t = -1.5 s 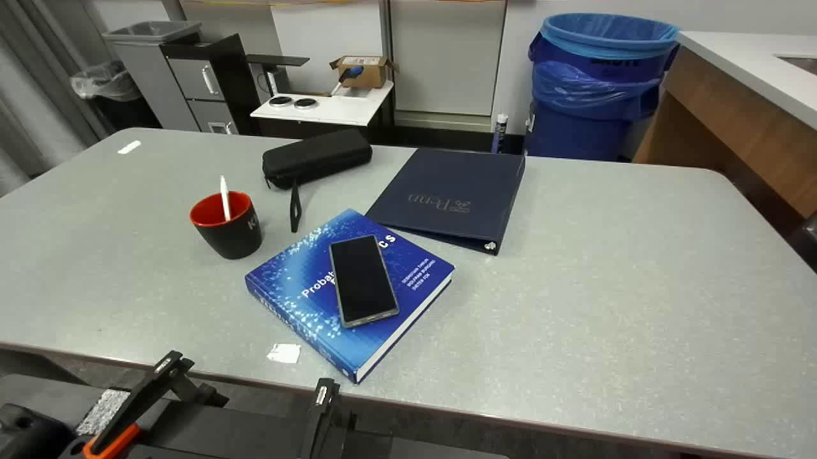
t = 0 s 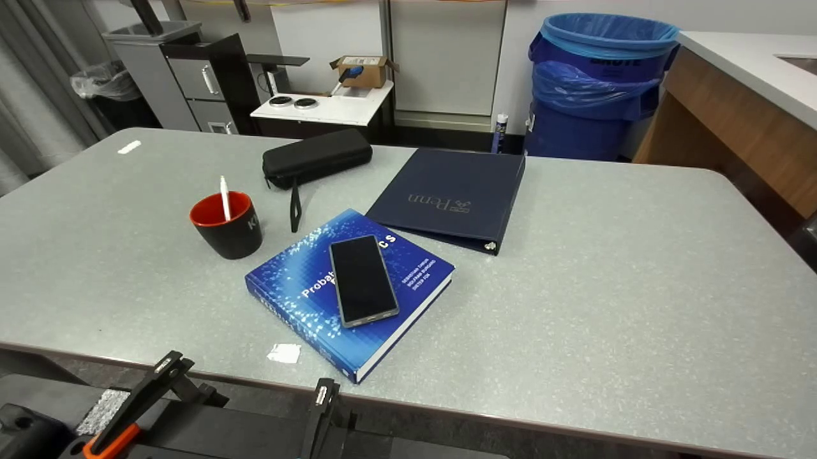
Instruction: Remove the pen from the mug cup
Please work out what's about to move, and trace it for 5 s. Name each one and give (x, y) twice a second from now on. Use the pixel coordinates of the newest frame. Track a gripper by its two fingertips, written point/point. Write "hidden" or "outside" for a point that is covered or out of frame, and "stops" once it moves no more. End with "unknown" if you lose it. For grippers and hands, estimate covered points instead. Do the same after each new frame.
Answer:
white pen: (227, 213) (227, 213) (227, 213) (227, 213) (227, 213) (227, 213) (227, 213) (232, 209) (218, 166) (197, 147) (192, 184)
black robot gripper: (157, 33)/(245, 20) (159, 46)/(245, 34) (170, 136)/(244, 126) (174, 171)/(241, 160) (178, 178)/(244, 167) (188, 189)/(252, 177) (213, 185)/(241, 180) (223, 182)/(233, 181) (206, 134)/(215, 132) (183, 111)/(193, 110) (183, 153)/(192, 152)

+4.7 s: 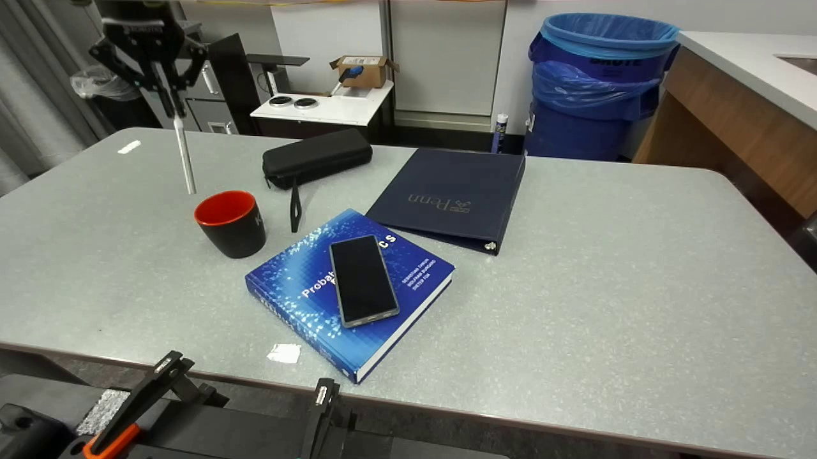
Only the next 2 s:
white pen: (184, 153) (200, 204) (216, 202) (218, 206) (218, 209)
black robot gripper: (171, 116)/(181, 116) (196, 176)/(204, 175) (210, 175)/(219, 174) (196, 167)/(229, 164) (183, 161)/(236, 157)

